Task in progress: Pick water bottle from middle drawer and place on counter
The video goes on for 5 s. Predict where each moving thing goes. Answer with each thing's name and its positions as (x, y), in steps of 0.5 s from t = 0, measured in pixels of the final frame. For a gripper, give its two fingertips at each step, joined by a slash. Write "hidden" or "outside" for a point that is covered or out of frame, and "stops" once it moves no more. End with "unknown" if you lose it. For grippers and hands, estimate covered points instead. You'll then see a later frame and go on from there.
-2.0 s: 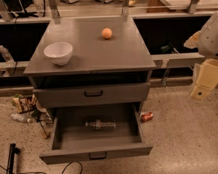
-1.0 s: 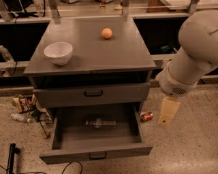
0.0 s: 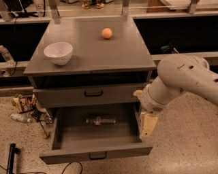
robot gripper with yellow fingers: (144, 137)/(134, 94) (130, 141)/(124, 100) (116, 142)/(112, 105) (110, 141)/(109, 106) (103, 139)/(105, 107) (101, 139)/(104, 108) (100, 139)/(104, 109) (97, 139)/(101, 110) (94, 137)/(99, 109) stops

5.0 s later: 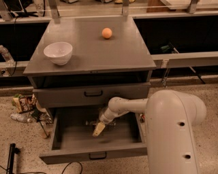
clear plastic water bottle: (101, 123) (101, 124) (99, 125) (99, 126) (102, 127) (106, 127) (109, 124) (112, 123) (113, 117) (112, 100) (110, 91)
robot gripper with yellow fingers: (95, 136)/(99, 110) (94, 133)/(97, 116) (93, 132)/(95, 120) (92, 132)/(95, 121) (95, 132)/(97, 121) (97, 132)/(100, 119) (97, 127)/(102, 115) (101, 126)/(105, 114) (102, 120)/(106, 107) (100, 101)/(105, 88) (99, 92)/(105, 79)

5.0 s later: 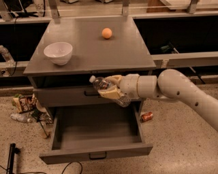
clear plastic water bottle: (110, 91) (111, 74) (112, 57) (112, 41) (111, 37) (108, 37) (105, 34) (106, 31) (110, 33) (115, 35) (117, 38)
robot gripper with yellow fingers: (99, 92)/(105, 79) (100, 74)/(107, 61) (100, 56)/(109, 43) (101, 41)/(111, 27) (100, 36)/(111, 23) (97, 35)/(109, 23) (94, 31)/(109, 20) (96, 28)/(111, 18) (101, 29)/(117, 21) (107, 30)/(123, 24) (109, 31)/(125, 27)

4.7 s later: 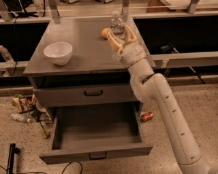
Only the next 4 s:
clear plastic water bottle: (117, 36) (117, 39) (118, 41) (119, 42) stops
robot gripper with yellow fingers: (108, 31)/(125, 25) (109, 32)/(126, 28) (110, 34)/(127, 30) (110, 35)/(128, 32) (104, 41)/(134, 33) (99, 47)/(140, 31) (101, 45)/(143, 25) (111, 41)/(158, 18) (132, 38)/(182, 11)

